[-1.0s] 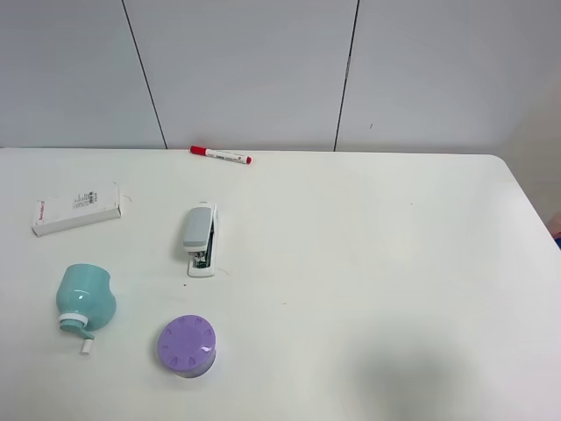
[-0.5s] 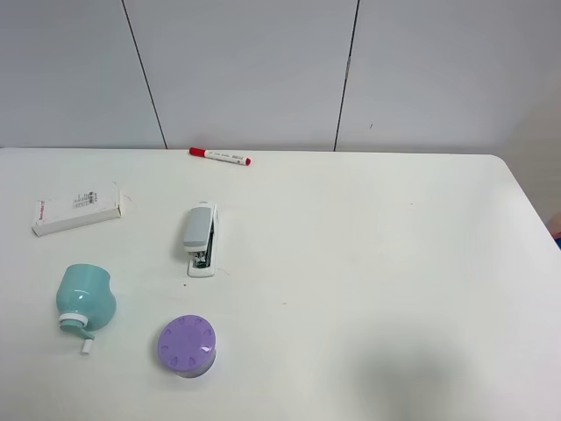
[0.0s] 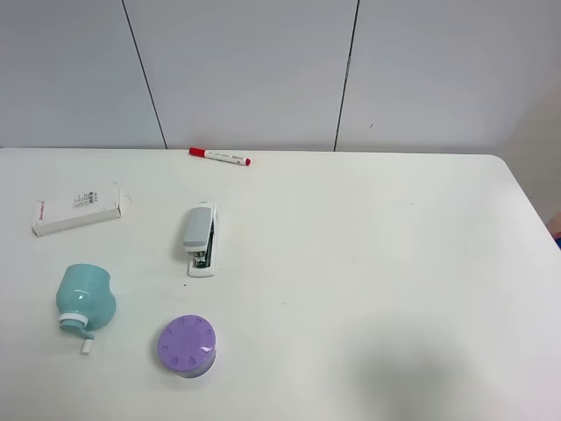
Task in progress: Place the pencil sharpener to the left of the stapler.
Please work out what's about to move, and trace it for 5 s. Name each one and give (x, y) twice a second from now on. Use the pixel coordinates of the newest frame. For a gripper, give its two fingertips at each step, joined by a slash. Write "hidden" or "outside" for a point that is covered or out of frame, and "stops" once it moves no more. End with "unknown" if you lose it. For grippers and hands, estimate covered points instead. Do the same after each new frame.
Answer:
teal pencil sharpener: (85, 302) (85, 302) (85, 302) (85, 302) (85, 302) (85, 302) (85, 302) (85, 302) (85, 302) (84, 280) (98, 242)
black gripper: outside outside (50, 239)/(0, 239) (81, 261)/(10, 262) (100, 278)/(21, 280) (110, 292)/(33, 294) (116, 298)/(40, 299) (123, 304)/(48, 304) (119, 307)/(54, 305) (113, 285)/(55, 282) (124, 246)/(69, 243)

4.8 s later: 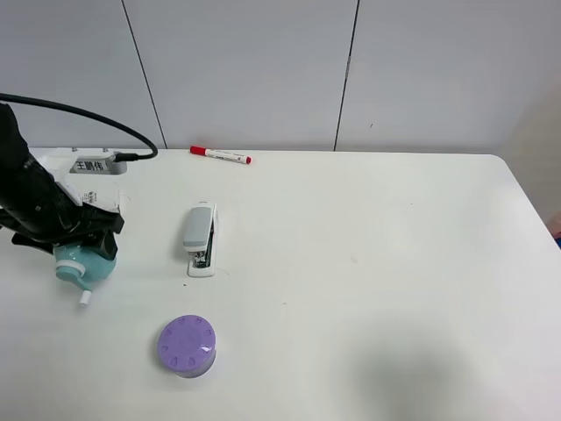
teal pencil sharpener: (85, 253) (111, 229) (139, 227) (144, 230) stops
black gripper: (113, 258)/(56, 254) (136, 233)/(83, 230) (162, 233)/(114, 229) (165, 237)/(120, 233) (153, 220)/(104, 216) (124, 180)/(63, 177) (95, 141)/(23, 138) (79, 119)/(0, 117) outside outside outside

